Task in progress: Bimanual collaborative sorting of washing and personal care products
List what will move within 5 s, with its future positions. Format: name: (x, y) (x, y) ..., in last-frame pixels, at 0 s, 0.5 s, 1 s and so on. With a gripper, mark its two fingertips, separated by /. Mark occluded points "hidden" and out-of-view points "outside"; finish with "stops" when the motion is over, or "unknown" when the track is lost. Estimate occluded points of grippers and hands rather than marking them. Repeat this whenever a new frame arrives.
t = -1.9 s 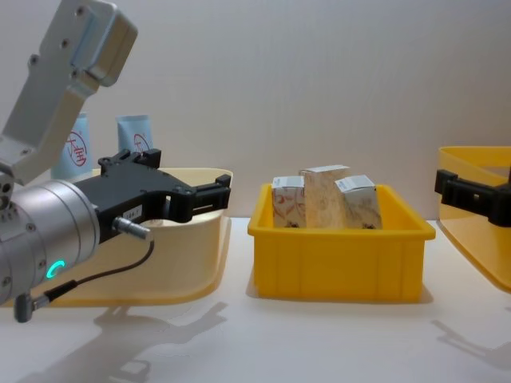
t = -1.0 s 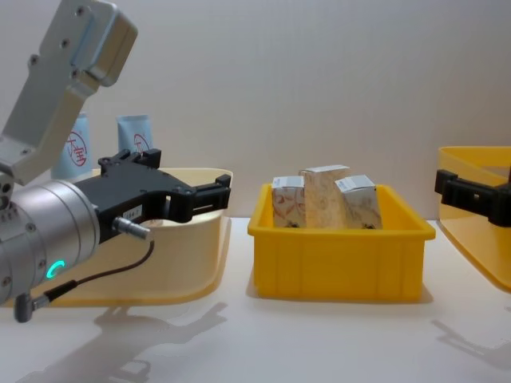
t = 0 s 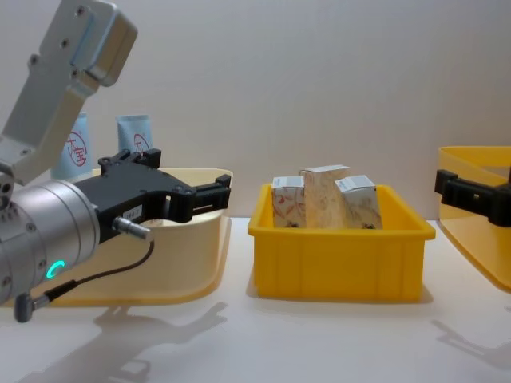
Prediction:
blue and white facial cleanser tube: (139, 182) (139, 182) (139, 182) (139, 182) (139, 182) (139, 182) (139, 182) (139, 182) (141, 182) (153, 182) (158, 180)
left gripper: (154, 160)/(224, 191) (154, 160)/(224, 191) (154, 160)/(224, 191) (146, 156)/(216, 185) (129, 156)/(201, 182) (104, 163)/(176, 181) (84, 165)/(156, 171) (101, 164)/(168, 165) (120, 163)/(180, 162) (146, 161)/(175, 161) (152, 157)/(174, 156)

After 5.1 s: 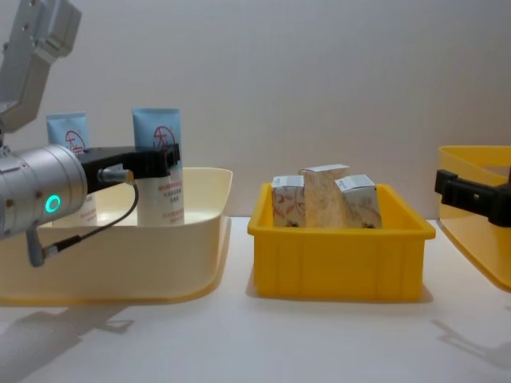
blue and white facial cleanser tube: (159, 180) (165, 132) (213, 115) (261, 97) (292, 109) (301, 120) (304, 123) stops
left gripper: (152, 156)/(174, 155) (155, 98)/(178, 97) (204, 76)/(226, 73) (252, 54)/(274, 50) (286, 63)/(308, 58) (296, 74)/(319, 71) (300, 78)/(322, 75) stops
right gripper: (442, 182)/(509, 172) (442, 182)/(509, 172) (442, 182)/(509, 172) (442, 182)/(509, 172) (441, 182)/(509, 172) (434, 179)/(505, 169) (398, 166)/(468, 155) (340, 159)/(403, 147) (302, 164)/(366, 150) (282, 172)/(347, 155) (273, 177)/(342, 158)

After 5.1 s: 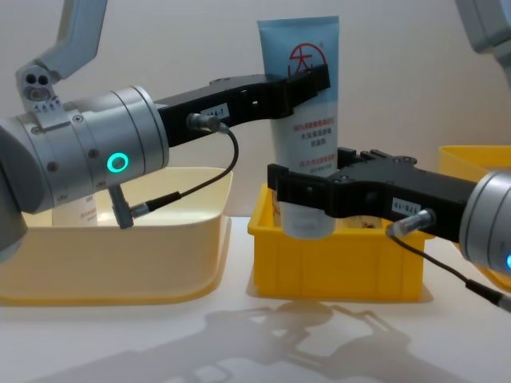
blue and white facial cleanser tube: (303, 126) (303, 126) (303, 126) (304, 125) (305, 126) (305, 126) (304, 127) (303, 129) (301, 130) (362, 117) (468, 73)
left gripper: (301, 80)/(323, 77) (301, 80)/(323, 77) (301, 80)/(323, 77) (301, 80)/(323, 77) (301, 80)/(323, 77) (301, 80)/(323, 77) (298, 79)/(328, 76) (294, 79)/(335, 76) (289, 78)/(343, 75) (282, 77)/(347, 76) (282, 77)/(347, 76)
right gripper: (273, 177)/(342, 159) (273, 176)/(342, 159) (269, 173)/(338, 156) (267, 172)/(338, 156) (271, 169)/(341, 154) (269, 169)/(338, 155) (269, 170)/(333, 156) (273, 170)/(328, 158) (276, 169)/(323, 159) (339, 153)/(382, 146) (441, 107)/(485, 100)

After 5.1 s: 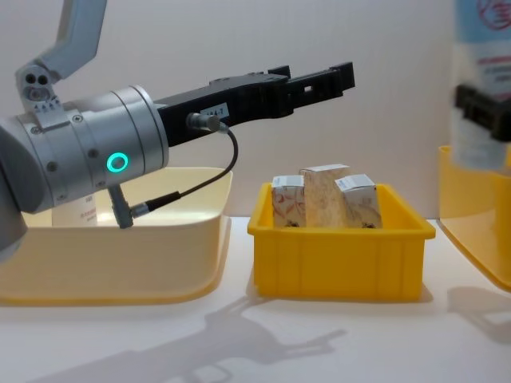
left gripper: (282, 77)/(347, 76) (282, 77)/(347, 76) (282, 77)/(347, 76) (282, 77)/(347, 76) (282, 77)/(347, 76) (282, 77)/(347, 76) (282, 77)/(347, 76) (282, 77)/(347, 76) (280, 80)/(345, 79) (262, 98)/(328, 103) (224, 133)/(291, 147)
right gripper: (461, 97)/(506, 91) outside outside outside outside outside outside outside outside outside (480, 136)/(509, 127)

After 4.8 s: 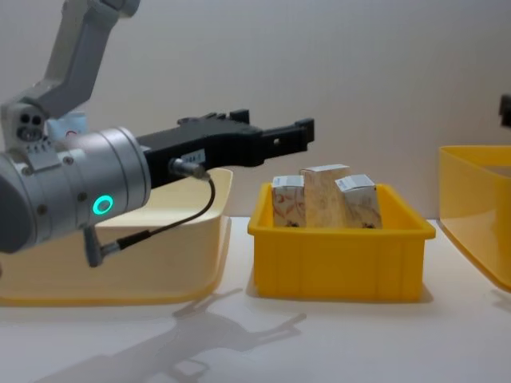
left gripper: (241, 120)/(307, 131) (197, 146)/(265, 167) (164, 158)/(233, 187) (154, 160)/(224, 191) stops
right gripper: (505, 108)/(509, 100) (457, 163)/(509, 153) (441, 182)/(509, 172) (436, 180)/(506, 170) (423, 176)/(493, 165) (408, 174)/(477, 163) (383, 181)/(451, 168) (359, 189)/(426, 173) (350, 196)/(418, 179) (341, 202)/(411, 184) (338, 204)/(402, 187)

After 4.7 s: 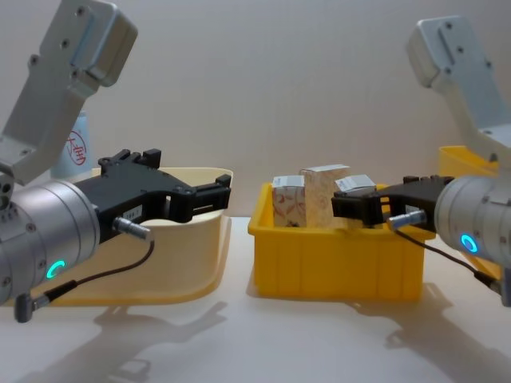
small white carton with beige pattern: (361, 221) (361, 221) (360, 221) (360, 220) (365, 208) (382, 160) (421, 93) (503, 49) hidden hidden hidden
right gripper: (337, 205)/(408, 187) (338, 204)/(399, 188) (340, 202)/(389, 189) (341, 200)/(382, 189) (346, 188)/(387, 176) (362, 139)/(404, 128) (406, 73)/(444, 61) (501, 24)/(509, 13) outside outside outside

